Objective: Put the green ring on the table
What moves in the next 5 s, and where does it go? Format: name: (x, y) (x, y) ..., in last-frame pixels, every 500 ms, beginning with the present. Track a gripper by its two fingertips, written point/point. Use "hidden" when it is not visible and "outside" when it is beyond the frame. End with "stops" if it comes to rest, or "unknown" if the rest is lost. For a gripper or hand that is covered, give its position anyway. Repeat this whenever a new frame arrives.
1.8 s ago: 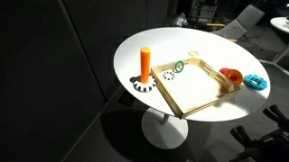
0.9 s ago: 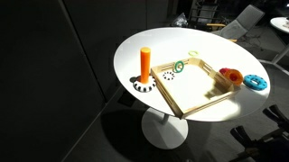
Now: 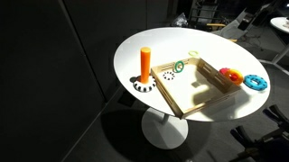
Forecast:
gripper: (255, 26)/(242, 30) (240, 40)/(227, 46) (239, 41)/(226, 47) (234, 47)/(221, 53) (218, 56)/(206, 62) (203, 65)/(191, 70) (193, 64)/(180, 68) (191, 62)/(178, 66) (192, 64)/(179, 68) (190, 63)/(178, 67) (188, 63)/(176, 67)

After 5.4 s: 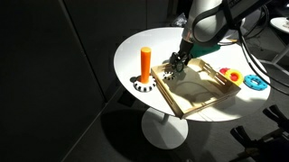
dark green ring: (179, 67) (179, 66) (183, 62) (193, 57) (209, 56) (225, 55) (234, 61) (237, 67) stops
gripper: (185, 64)/(174, 68) (183, 65)/(174, 68) (185, 62)/(176, 64) (196, 57)/(187, 58) (212, 52)/(202, 54) (230, 55)/(219, 57) (240, 61)/(228, 63) (243, 62)/(227, 65) (241, 61)/(226, 64) (241, 47)/(226, 51) (243, 31)/(227, 34)

